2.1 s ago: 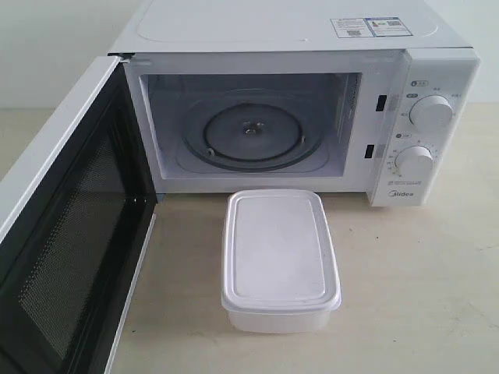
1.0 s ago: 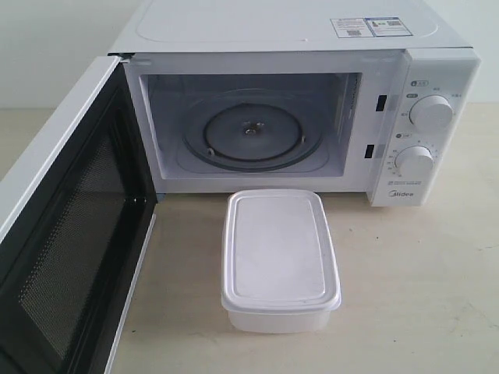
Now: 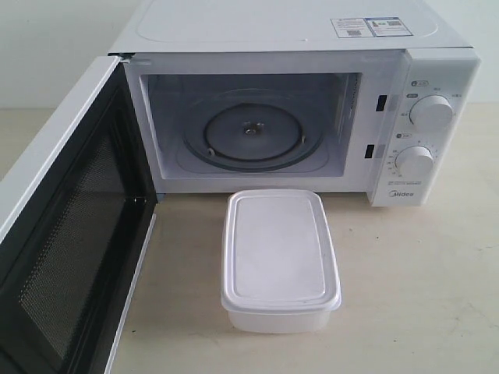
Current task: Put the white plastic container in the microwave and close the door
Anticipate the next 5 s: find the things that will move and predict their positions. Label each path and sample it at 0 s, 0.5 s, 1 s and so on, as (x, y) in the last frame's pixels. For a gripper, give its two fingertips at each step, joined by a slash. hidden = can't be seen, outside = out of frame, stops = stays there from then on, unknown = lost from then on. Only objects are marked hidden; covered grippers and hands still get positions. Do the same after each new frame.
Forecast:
white plastic container: (280, 261) (280, 261) (280, 261) (280, 261) (280, 261) (280, 261) (277, 264) (270, 269) (269, 275) (267, 294) (267, 294)
robot's right gripper: outside outside (437, 141)/(437, 142) (323, 222)/(336, 238) (326, 235)/(341, 248) (319, 234)/(337, 249) (305, 244)/(326, 258) (309, 241)/(310, 242) (308, 248)/(310, 249) (303, 263)/(320, 272) (299, 244)/(317, 253)

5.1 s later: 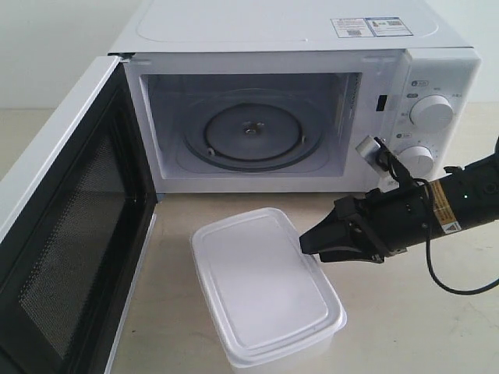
white plastic container: (267, 294) (267, 294) (264, 296) (257, 299) (248, 286) (243, 255) (231, 230) (215, 199) (221, 179) (241, 156) (248, 139)
robot's right gripper: (298, 245)/(316, 254) (289, 253)/(307, 260) (288, 255)/(304, 262) (287, 266)/(290, 267) (288, 260)/(290, 261) (287, 231)/(289, 232) (293, 211)/(294, 213) (268, 192)/(269, 194) (276, 190)/(278, 192) (279, 164)/(280, 166) (285, 148)/(286, 150)

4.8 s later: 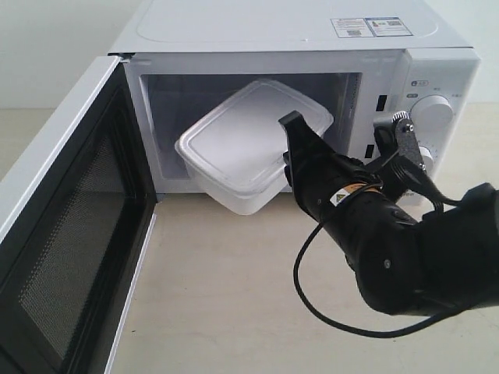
white plastic container: (253, 145) (242, 130) (232, 118) (228, 110) (238, 114) (240, 115) (245, 122) (245, 122) (245, 122) (245, 121) (246, 117)
robot's right gripper: (292, 156)/(293, 159) (276, 140)/(277, 143) (263, 124)/(264, 126) (254, 110)/(255, 112) (262, 115)/(263, 117) (264, 112)/(267, 120) (250, 109)/(262, 133) (234, 140)/(263, 148) (233, 176)/(233, 176) (219, 158)/(219, 158) (230, 123)/(230, 123)

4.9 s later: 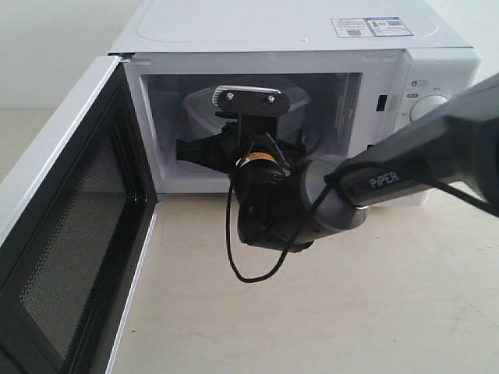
robot's right gripper: (229, 126)/(229, 126) (219, 148)/(219, 148) (218, 190)/(218, 190) (219, 256)/(219, 256) (206, 326)/(206, 326) (297, 190)/(297, 190) outside outside outside outside outside

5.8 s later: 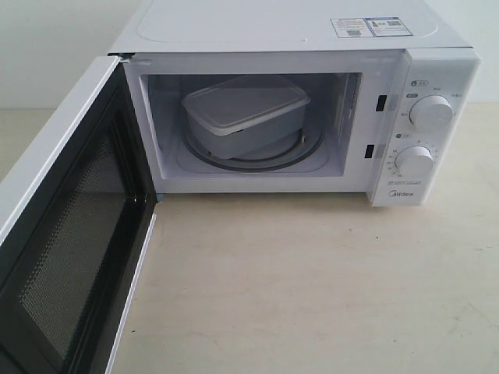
microwave door: (72, 234) (72, 234) (72, 234) (72, 234) (72, 234) (126, 224) (194, 211) (251, 198) (262, 164) (266, 152) (266, 157)
robot's left gripper: outside outside outside outside outside (69, 197)/(70, 200) (139, 179)/(141, 182) (169, 128)/(171, 130) (173, 89)/(176, 92) (171, 81)/(174, 84) (170, 79)/(173, 81)

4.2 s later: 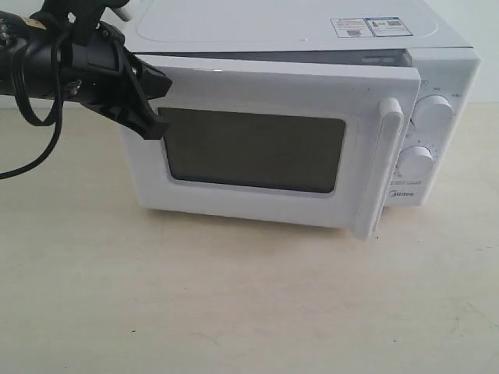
microwave door: (267, 145) (266, 157) stops
robot's left gripper: (172, 84)/(175, 87) (170, 80)/(173, 82) (170, 78)/(173, 81) (162, 60)/(165, 62) outside outside stops
robot's right gripper: outside outside outside outside (395, 53)/(395, 53) (395, 51)/(395, 51) (378, 32)/(378, 32) (322, 116)/(322, 116) (337, 104)/(337, 104) (357, 150)/(357, 150) (218, 155)/(218, 155)

